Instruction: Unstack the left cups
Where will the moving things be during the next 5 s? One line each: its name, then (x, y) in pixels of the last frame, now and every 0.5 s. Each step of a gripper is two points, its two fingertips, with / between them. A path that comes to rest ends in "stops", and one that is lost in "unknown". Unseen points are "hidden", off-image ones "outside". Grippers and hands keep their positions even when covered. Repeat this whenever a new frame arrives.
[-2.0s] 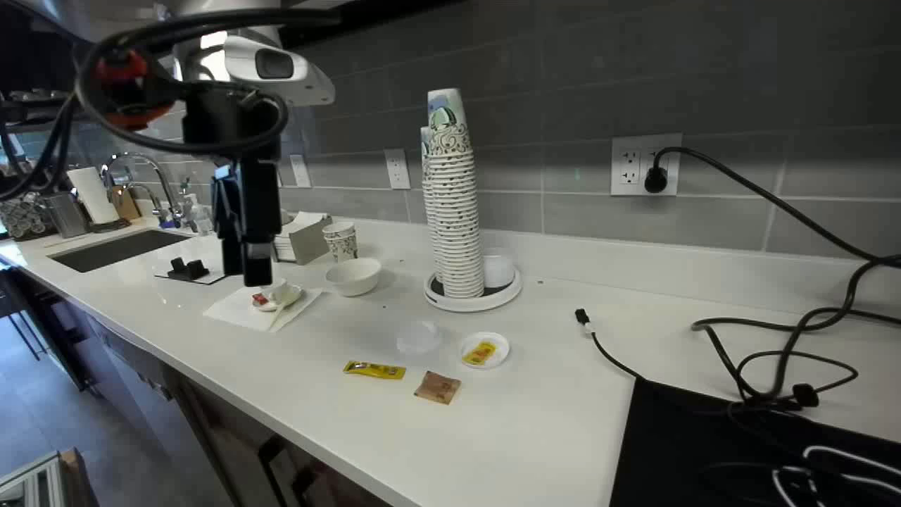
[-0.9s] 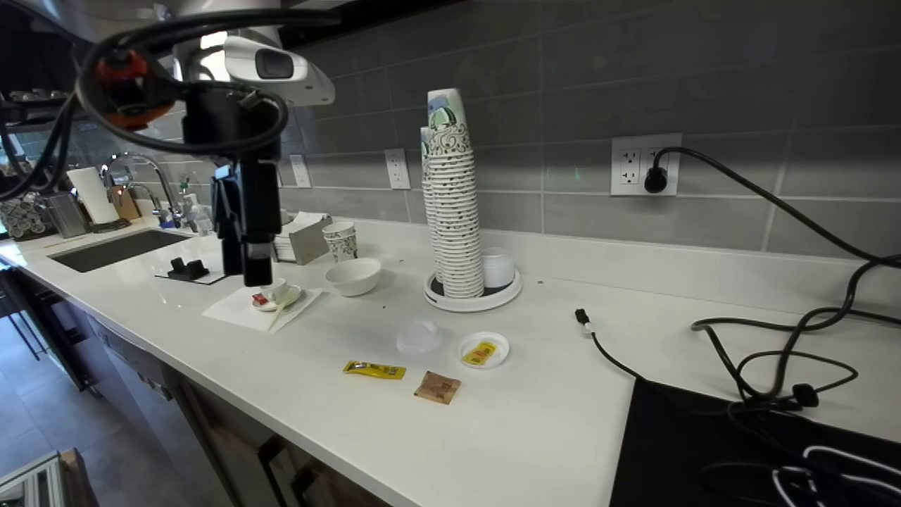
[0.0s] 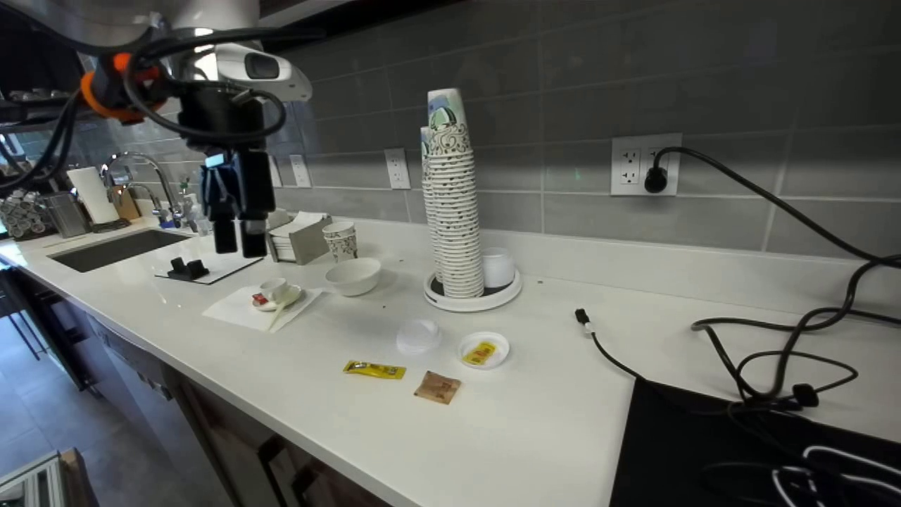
gripper: (255, 257)/(230, 254) (207, 238)/(200, 228) (241, 220)/(240, 207) (289, 240)/(284, 227) (296, 241)/(290, 228) (294, 241)/(288, 228) (277, 239)/(273, 224) (301, 234)/(301, 217) (323, 231)/(323, 219) (334, 230)/(334, 227) (337, 231)/(337, 226)

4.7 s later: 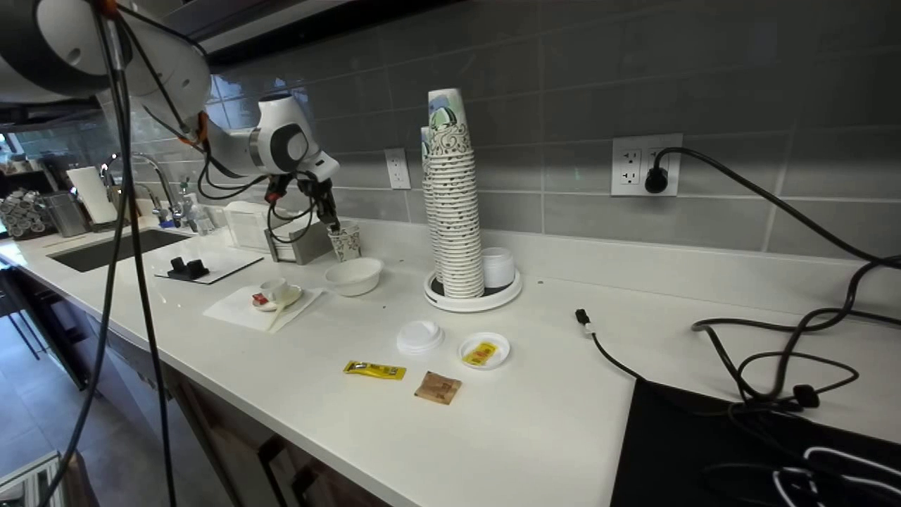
patterned paper cup: (345, 241) (345, 241) (343, 241) (339, 230) (335, 212) (328, 218) (321, 232) (314, 247) (327, 250) (341, 252) (361, 277)
gripper: (336, 230)/(337, 227) (336, 231)/(337, 226) (337, 235)/(338, 231) (335, 230)/(335, 230) (329, 206)/(329, 206) (318, 191)/(318, 191) (307, 202)/(307, 201) (297, 233)/(298, 232) (294, 236)/(295, 235) (322, 240)/(322, 239) (345, 269)/(346, 268)

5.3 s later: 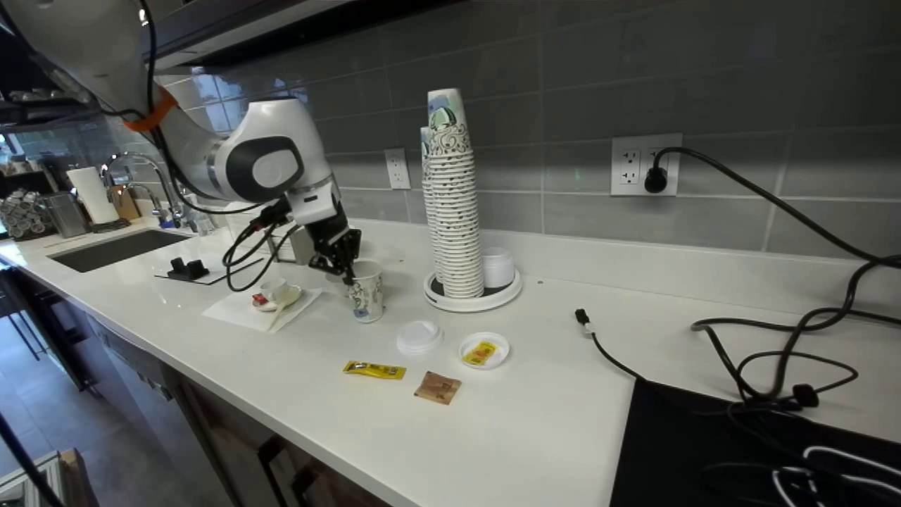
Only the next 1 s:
gripper: (350, 284)/(351, 283) (353, 278)/(364, 264) (319, 240)/(331, 215)

